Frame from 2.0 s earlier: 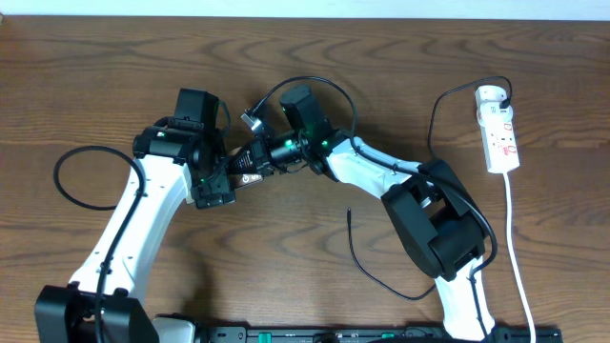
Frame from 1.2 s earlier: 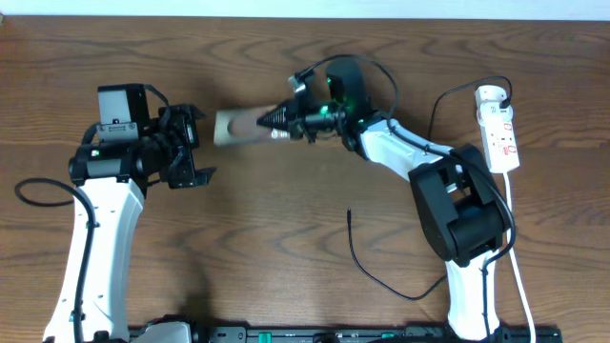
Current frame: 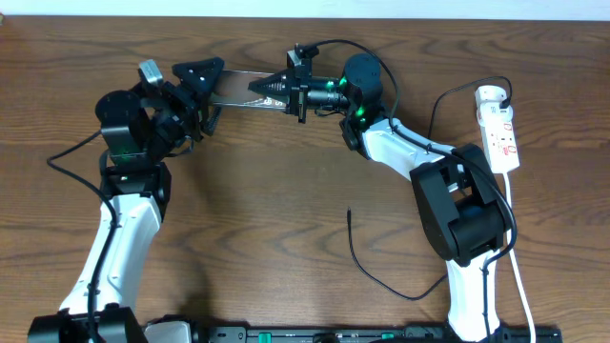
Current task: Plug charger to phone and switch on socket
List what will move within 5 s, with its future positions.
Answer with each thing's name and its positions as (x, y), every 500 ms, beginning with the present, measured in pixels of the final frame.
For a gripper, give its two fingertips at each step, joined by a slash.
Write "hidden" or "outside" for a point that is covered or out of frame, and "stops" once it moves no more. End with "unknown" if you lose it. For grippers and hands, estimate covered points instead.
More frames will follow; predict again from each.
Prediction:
Galaxy phone: (245, 89) (227, 91) (214, 92) (211, 91) (211, 93) (212, 96) (211, 96) (212, 98) stops
robot's left gripper: (223, 93)/(222, 61) (222, 91)/(216, 56) (220, 89)/(214, 60) (218, 84)/(216, 67) (217, 86)/(217, 73) (214, 89)/(214, 79) (214, 89)/(214, 81) (214, 92)/(214, 84) (214, 94)/(214, 86) (209, 100)/(206, 77) (209, 94)/(208, 84)
robot's right gripper: (251, 88)/(251, 89) (237, 92)/(237, 92) (219, 92)/(219, 92) (219, 91)/(219, 92) (219, 93)/(219, 94) (219, 96)/(219, 97) (219, 96)/(219, 97) (219, 98)/(219, 98) stops

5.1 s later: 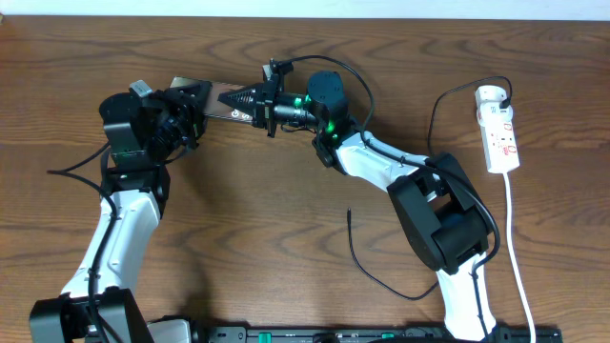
Galaxy phone: (214, 100) (213, 101) (213, 98) (213, 99) (213, 99) (211, 99) (191, 98) (156, 101) (181, 118) (216, 128) (229, 131)
robot's left gripper: (209, 94)/(207, 84) (209, 94)/(207, 84) (208, 90)/(208, 88) (208, 90)/(208, 88) (208, 91)/(208, 89) (207, 91)/(207, 89) (181, 91)/(180, 89) (151, 87)/(151, 86) (176, 108)/(175, 107) (225, 118)/(225, 117) (232, 120)/(232, 119)
robot's right gripper: (221, 100)/(221, 101) (222, 100)/(222, 101) (223, 97)/(223, 98) (223, 97)/(223, 98) (222, 95)/(223, 100) (220, 79)/(225, 114) (233, 74)/(238, 107) (257, 92)/(271, 120) (294, 113)/(324, 129) (342, 172)/(386, 178) (345, 196)/(387, 201)

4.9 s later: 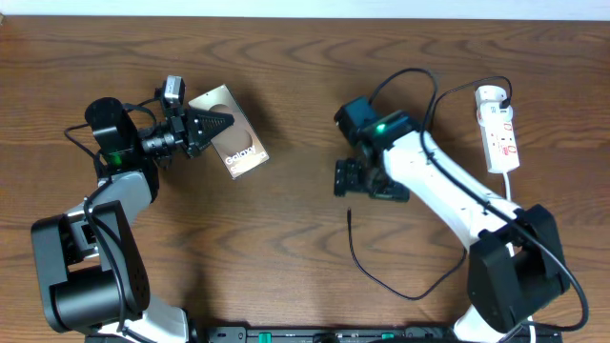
black charger cable: (431, 200) (431, 200) (431, 200) (431, 200) (432, 199) (433, 198) (426, 187) (416, 176) (407, 176) (399, 176) (392, 175)
robot's right gripper: (346, 191)/(390, 195) (347, 215)/(382, 221) (340, 228)/(372, 230) (345, 226)/(361, 227) (352, 226)/(353, 226) (354, 225)/(354, 225) (343, 154)/(343, 154) (322, 171)/(322, 171) (294, 182)/(294, 182) (282, 185)/(282, 185) (275, 181)/(275, 181)

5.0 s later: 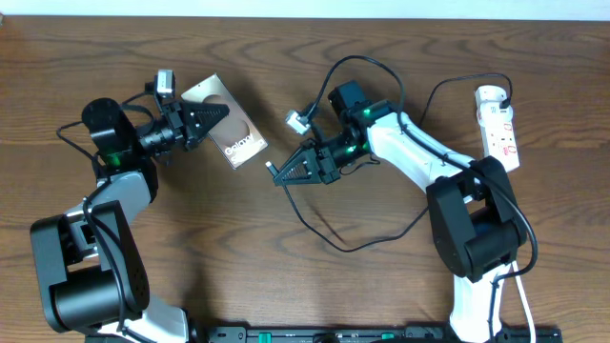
Galaxy phone: (224, 121) (224, 119) (233, 120) (233, 121) (233, 122) (236, 120) (237, 119) (235, 120) (232, 123) (229, 120) (225, 114)
robot's left gripper: (226, 109)/(226, 109) (226, 107)/(226, 107) (235, 108)/(235, 108) (235, 108)/(235, 108) (236, 109)/(235, 109) (240, 106)/(240, 106) (241, 106)/(240, 106) (239, 108)/(239, 107) (235, 111)/(235, 111) (233, 109)/(233, 109) (228, 103)/(228, 103)
robot's right gripper: (275, 181)/(275, 181) (272, 183)/(272, 183) (271, 180)/(271, 180) (271, 179)/(271, 179) (269, 179)/(269, 179) (268, 179)/(268, 179) (268, 179)/(268, 179) (268, 179)/(268, 179) (268, 179)/(268, 179) (266, 174)/(266, 174) (262, 167)/(262, 167)

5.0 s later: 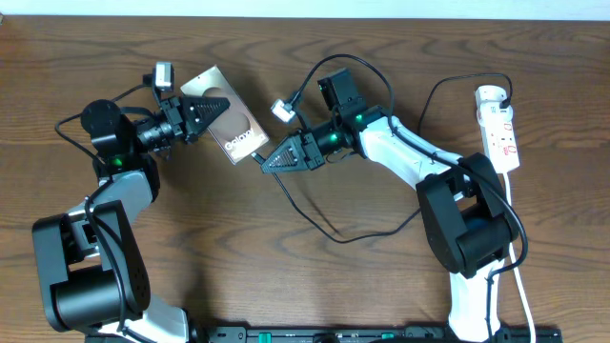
Galaxy phone: (225, 114) (222, 107) (228, 106) (224, 104) (220, 101) (213, 94) (211, 92) (208, 88) (207, 86) (208, 85) (201, 89)
black charger cable: (384, 170) (382, 167) (378, 169) (378, 167) (377, 165) (375, 162) (374, 161) stops
robot's left gripper: (228, 103)/(228, 103) (224, 95)/(224, 95) (233, 93)/(233, 93) (231, 93)/(231, 92) (226, 89)/(226, 89) (217, 82)/(217, 81) (215, 79)/(215, 79) (210, 75)/(210, 74) (206, 72)/(206, 71) (210, 74)/(210, 73) (197, 78)/(197, 77)
robot's right gripper: (262, 167)/(262, 167) (258, 159)/(258, 159) (253, 162)/(253, 162) (252, 161)/(252, 161) (250, 157)/(250, 157) (245, 146)/(245, 146) (245, 143)/(245, 143) (243, 137)/(243, 137) (242, 131)/(242, 131) (243, 118)/(243, 118) (244, 129)/(244, 129)

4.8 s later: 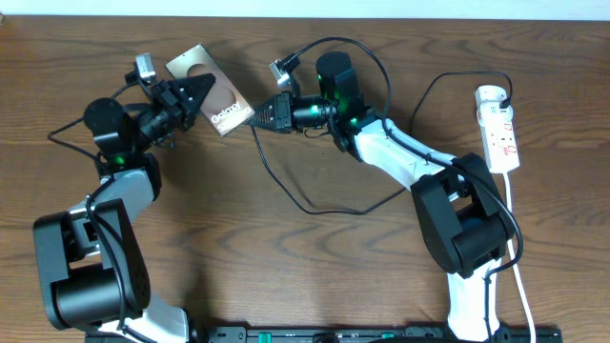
Galaxy phone: (210, 90) (187, 89) stops
robot's left gripper: (211, 78)/(211, 77) (189, 77)/(189, 77) stops
robot's right gripper: (244, 120)/(244, 120) (247, 142)/(247, 142) (236, 142)/(236, 142) (236, 138)/(236, 138) (233, 135)/(233, 135) stops

